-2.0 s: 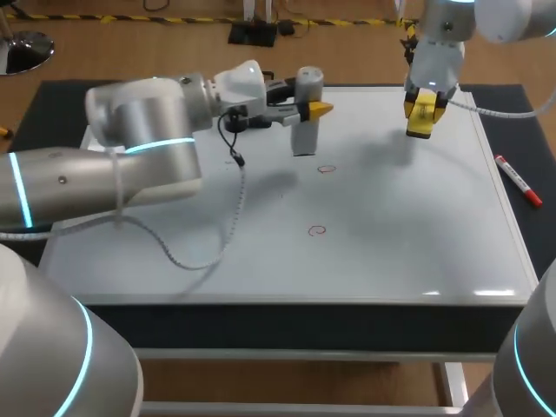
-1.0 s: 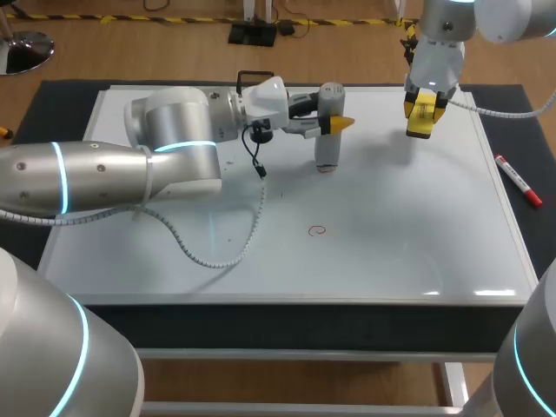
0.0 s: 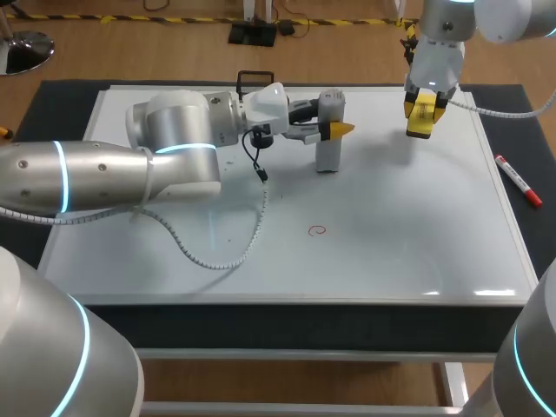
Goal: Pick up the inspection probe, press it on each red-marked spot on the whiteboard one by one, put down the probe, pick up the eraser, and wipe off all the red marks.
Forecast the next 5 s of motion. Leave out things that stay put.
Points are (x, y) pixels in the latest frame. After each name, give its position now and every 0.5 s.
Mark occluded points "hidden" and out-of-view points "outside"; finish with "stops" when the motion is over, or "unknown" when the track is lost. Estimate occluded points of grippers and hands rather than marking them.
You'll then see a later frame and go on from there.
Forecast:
grey cylindrical probe: (329, 130) (329, 130) (311, 124) (262, 120) (211, 130) (178, 146) (164, 152) stops
yellow whiteboard eraser: (422, 116) (422, 116) (422, 116) (422, 116) (418, 116) (408, 117) (365, 140) (336, 157) (323, 165) (321, 169) (326, 170)
robot's left gripper: (342, 114) (342, 115) (330, 103) (274, 97) (210, 113) (175, 131) stops
robot's right gripper: (423, 116) (423, 116) (423, 116) (423, 116) (423, 116) (421, 113) (366, 140) (332, 156) (321, 165) (321, 167) (327, 169)

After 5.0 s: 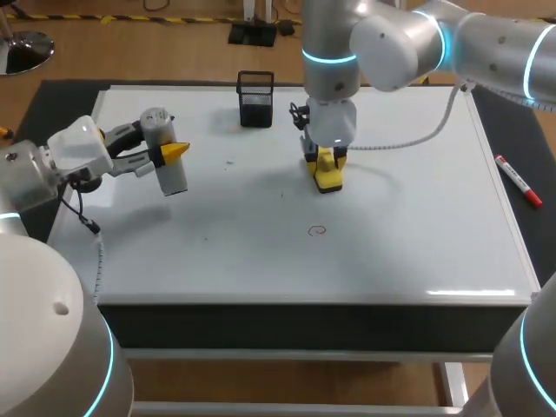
grey cylindrical probe: (164, 152) (164, 152) (164, 152) (164, 152) (164, 152) (164, 152) (201, 162) (255, 177) (304, 185) (319, 189) (319, 193)
yellow whiteboard eraser: (326, 170) (338, 167) (352, 163) (376, 140) (408, 122) (416, 117) stops
robot's left gripper: (172, 131) (172, 131) (172, 131) (172, 131) (172, 131) (172, 131) (198, 141) (267, 160) (318, 169) (337, 172) (335, 177)
robot's right gripper: (327, 169) (338, 166) (357, 163) (376, 142) (413, 121) (417, 117) stops

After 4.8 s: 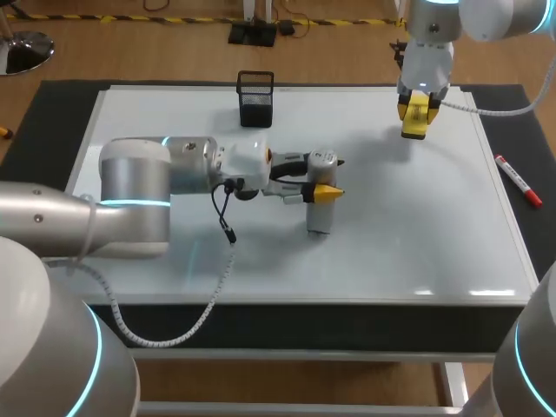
grey cylindrical probe: (321, 191) (317, 195) (317, 195) (287, 183) (243, 181) (196, 193) (178, 200) (168, 205) stops
yellow whiteboard eraser: (416, 116) (416, 116) (416, 116) (416, 116) (416, 116) (414, 117) (408, 120) (398, 136) (372, 172) (347, 198) (333, 207)
robot's left gripper: (336, 174) (333, 178) (332, 180) (326, 168) (255, 161) (194, 176) (176, 183) stops
robot's right gripper: (417, 117) (417, 117) (417, 117) (417, 117) (417, 117) (417, 117) (417, 117) (400, 135) (376, 177) (342, 201) (339, 201)

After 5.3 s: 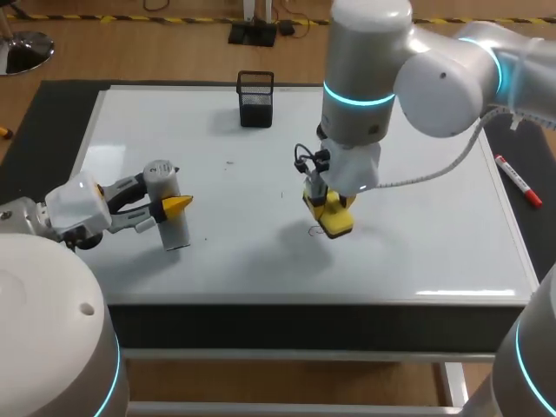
yellow whiteboard eraser: (328, 213) (323, 223) (317, 232) (320, 236) (337, 231) (354, 225) (363, 212) (368, 193) (373, 174) (363, 144) (353, 123)
robot's right gripper: (332, 210) (318, 231) (311, 234) (320, 234) (341, 229) (356, 224) (373, 201) (381, 189) (378, 176) (366, 141) (350, 119)

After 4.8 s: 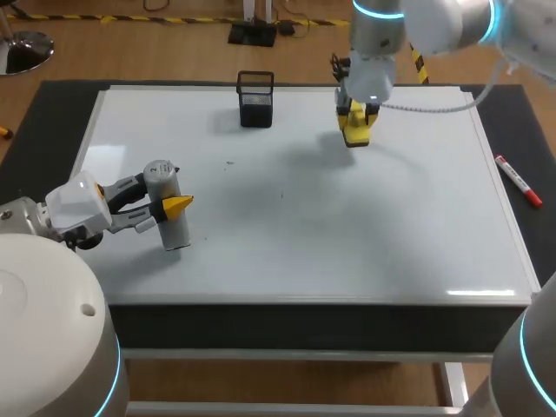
grey cylindrical probe: (168, 205) (168, 205) (168, 205) (168, 205) (168, 205) (168, 205) (168, 205) (168, 205) (176, 171) (186, 129) (214, 69)
robot's left gripper: (176, 183) (176, 183) (176, 183) (176, 183) (176, 183) (176, 183) (176, 183) (176, 183) (179, 168) (195, 110) (224, 50)
robot's right gripper: (356, 124) (349, 120) (349, 121) (347, 122) (348, 116) (368, 91) (393, 68) (408, 51) stops

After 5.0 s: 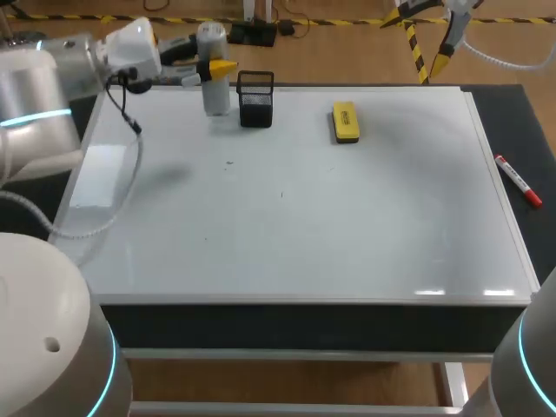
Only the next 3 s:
grey cylindrical probe: (214, 69) (235, 39) (251, 33) (255, 43) (255, 54) (256, 63) (256, 73)
robot's left gripper: (224, 50) (246, 19) (261, 14) (265, 23) (266, 35) (267, 49) (267, 56)

